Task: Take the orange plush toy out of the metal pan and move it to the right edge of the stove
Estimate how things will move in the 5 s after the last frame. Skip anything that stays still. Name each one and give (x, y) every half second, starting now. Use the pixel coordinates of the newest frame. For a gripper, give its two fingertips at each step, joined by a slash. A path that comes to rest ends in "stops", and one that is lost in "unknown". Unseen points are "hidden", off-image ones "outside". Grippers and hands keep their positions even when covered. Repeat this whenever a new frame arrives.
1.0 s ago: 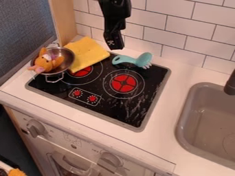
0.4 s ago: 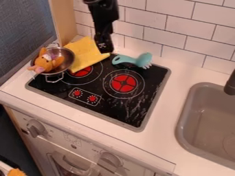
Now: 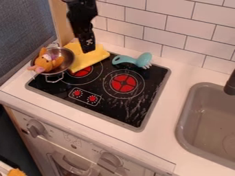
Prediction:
orange plush toy: (46, 62) (46, 62) (46, 62) (46, 62) (46, 62) (46, 62) (47, 54) (55, 37) (89, 34) (131, 50) (163, 71)
black robot gripper: (90, 52)/(82, 44) (60, 51)/(48, 42) (57, 56)/(44, 46) (58, 64)/(45, 53) (56, 66)/(46, 57) (55, 67)/(48, 59) (55, 58)/(50, 52) (62, 40)/(57, 35) (98, 39)/(93, 33) (140, 56)/(135, 50) (176, 79)/(169, 72)

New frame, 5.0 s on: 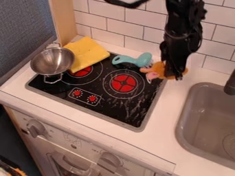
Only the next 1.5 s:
orange plush toy: (163, 71) (163, 76) (163, 80) (163, 84)
black robot gripper: (176, 79)/(169, 72) (174, 82)/(168, 75) (172, 85)/(167, 78) (171, 88)/(166, 80)

